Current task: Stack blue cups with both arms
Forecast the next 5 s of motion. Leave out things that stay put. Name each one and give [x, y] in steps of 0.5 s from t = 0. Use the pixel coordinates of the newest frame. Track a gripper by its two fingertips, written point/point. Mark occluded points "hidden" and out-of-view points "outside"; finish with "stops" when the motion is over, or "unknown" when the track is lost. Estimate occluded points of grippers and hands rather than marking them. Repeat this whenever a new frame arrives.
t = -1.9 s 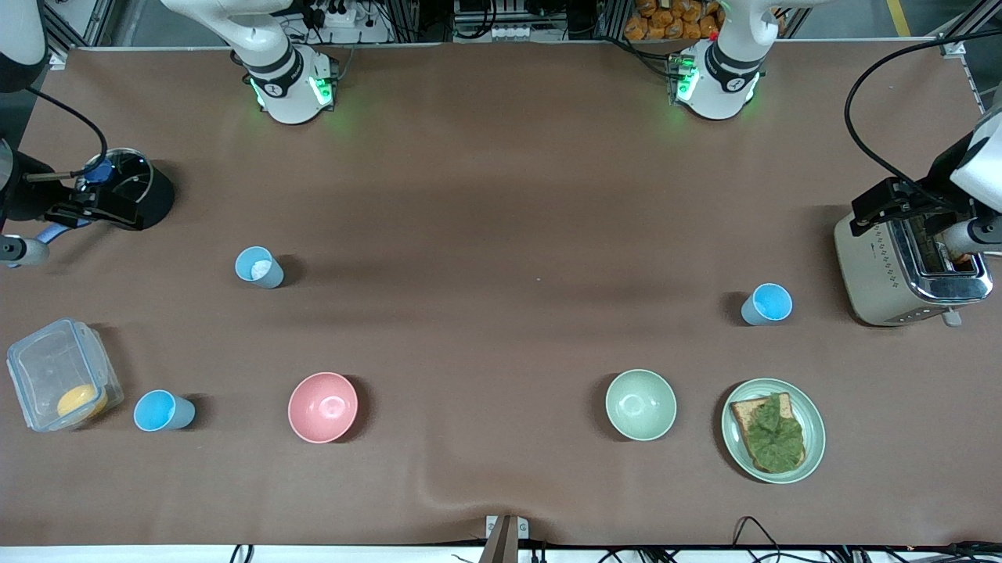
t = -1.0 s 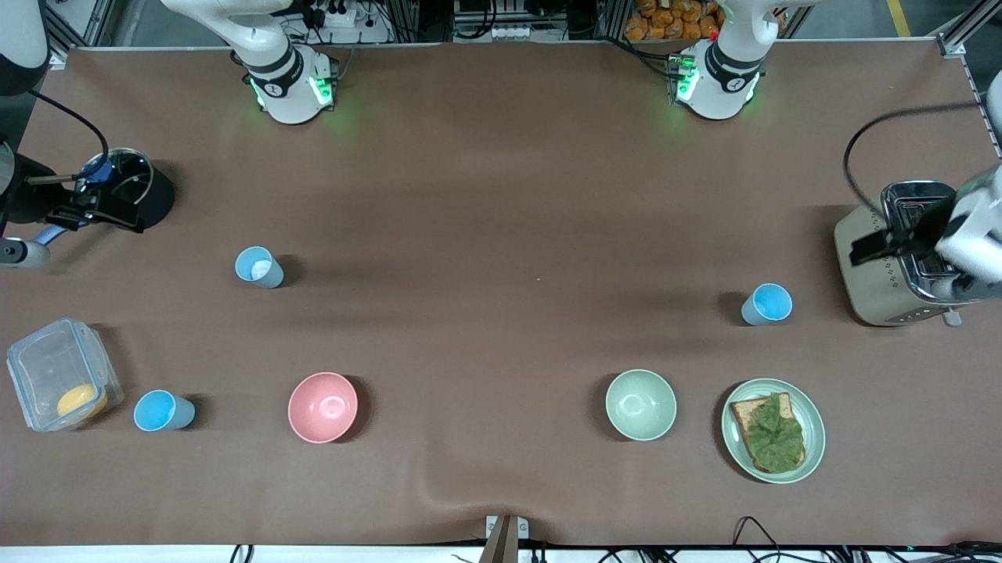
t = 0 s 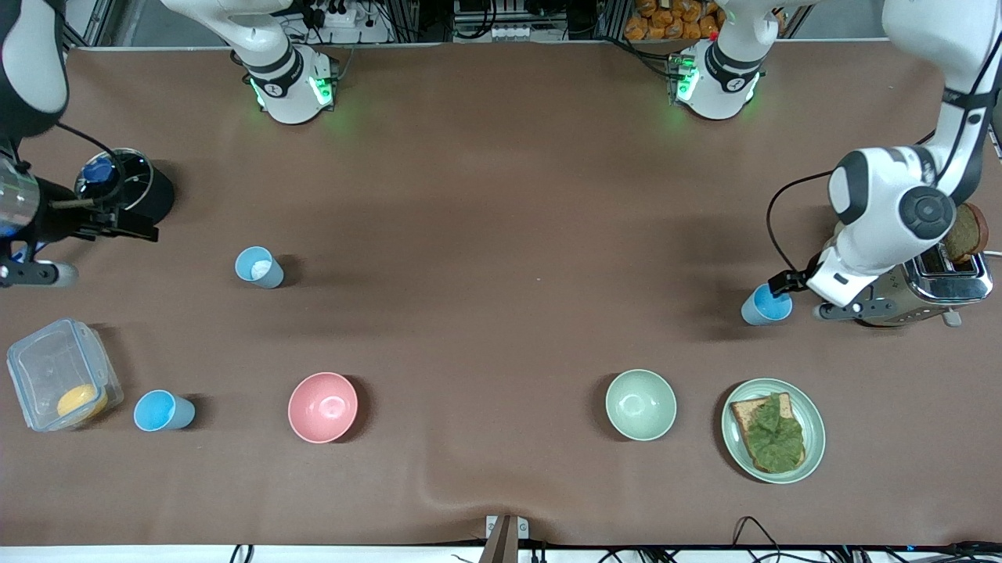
pale blue cup: [258, 267] [258, 267] [258, 267] [258, 267] [258, 267] [259, 267] [265, 264] [283, 265] [379, 258] [443, 260] [482, 267]
bright blue cup: [766, 305] [766, 305] [770, 302] [774, 300] [785, 294] [793, 287] [791, 281] [785, 276] [778, 275] [771, 275] [763, 275]
robot's left gripper: [775, 295]/[818, 292] [770, 301]/[810, 298] [789, 312]/[802, 312] [794, 303]/[795, 303] [815, 299]/[816, 299] [827, 290]/[827, 290] [824, 284]/[825, 284] [818, 281]/[819, 281] [812, 280]/[812, 280] [800, 279]/[800, 279] [794, 279]/[795, 279]
robot's right gripper: [98, 235]/[155, 236] [122, 251]/[172, 254] [171, 266]/[215, 268] [195, 265]/[236, 265] [207, 267]/[247, 265] [228, 265]/[246, 265] [251, 260]/[252, 260] [263, 263]/[264, 263] [363, 255]/[364, 255] [445, 251]/[447, 252] [468, 262]/[469, 262]

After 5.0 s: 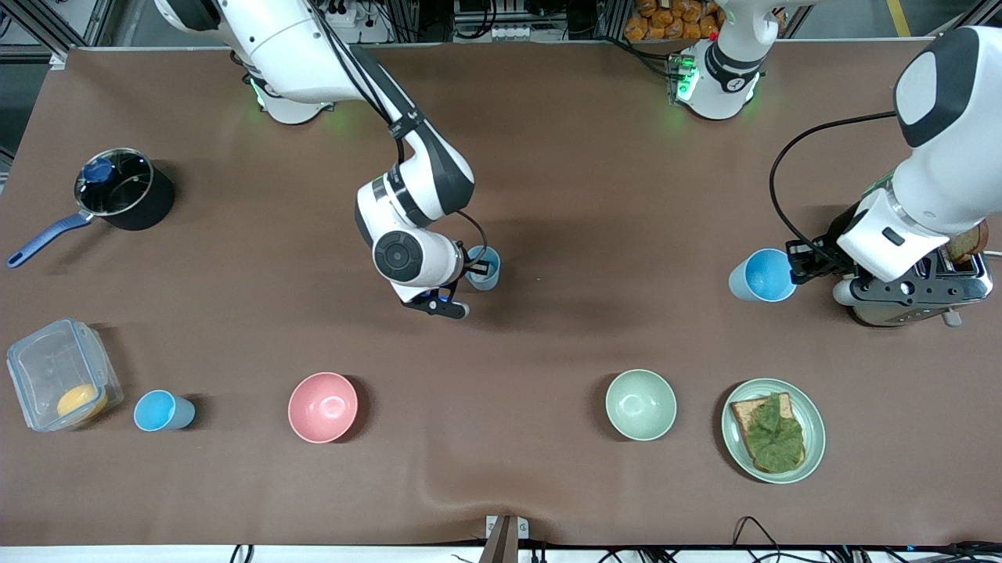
bright blue cup: [762, 275] [732, 271] [681, 266] [592, 261] [502, 257] [492, 259] [486, 263] stops
robot's left gripper: [794, 279]/[795, 279] [779, 276]/[779, 276] [707, 259]/[707, 259] [588, 247]/[589, 247] [521, 246]/[521, 246] [501, 246]/[501, 246] [494, 251]/[494, 251] [487, 270]/[512, 262] [617, 306]/[671, 289] [768, 289]/[833, 282] [845, 273]/[910, 264]
robot's right gripper: [469, 262]/[470, 262] [465, 263]/[480, 266] [421, 261]/[465, 270] [302, 271]/[348, 281] [216, 280]/[266, 285] [163, 248]/[213, 250] [107, 217]/[160, 222] [83, 209]/[141, 213] [91, 210]/[150, 213] stops

